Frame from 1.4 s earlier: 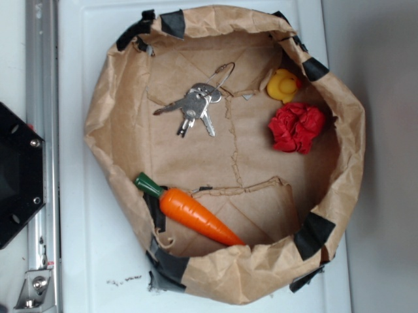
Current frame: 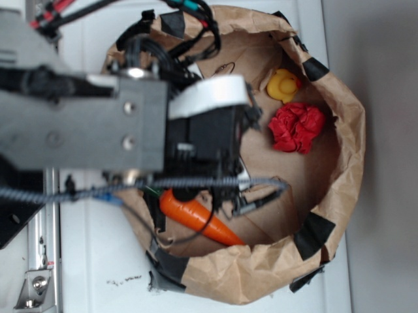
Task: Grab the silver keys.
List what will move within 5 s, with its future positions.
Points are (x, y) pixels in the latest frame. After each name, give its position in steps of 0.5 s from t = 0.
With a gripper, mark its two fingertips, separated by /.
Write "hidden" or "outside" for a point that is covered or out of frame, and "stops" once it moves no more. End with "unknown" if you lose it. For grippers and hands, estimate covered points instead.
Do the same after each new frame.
silver keys on wire ring: (197, 103) hidden (197, 103) (197, 103) (197, 103) (195, 102) (193, 101) (194, 101) hidden (234, 112) (234, 114)
robot's right gripper: (204, 110)/(234, 174) (199, 85)/(232, 137) (196, 73)/(230, 122) (183, 68)/(218, 116) (190, 74)/(222, 117) (203, 84)/(219, 105) (204, 90)/(214, 102) (207, 90)/(216, 102) (213, 121)/(223, 135) (217, 142)/(228, 160) (228, 134)/(238, 153)

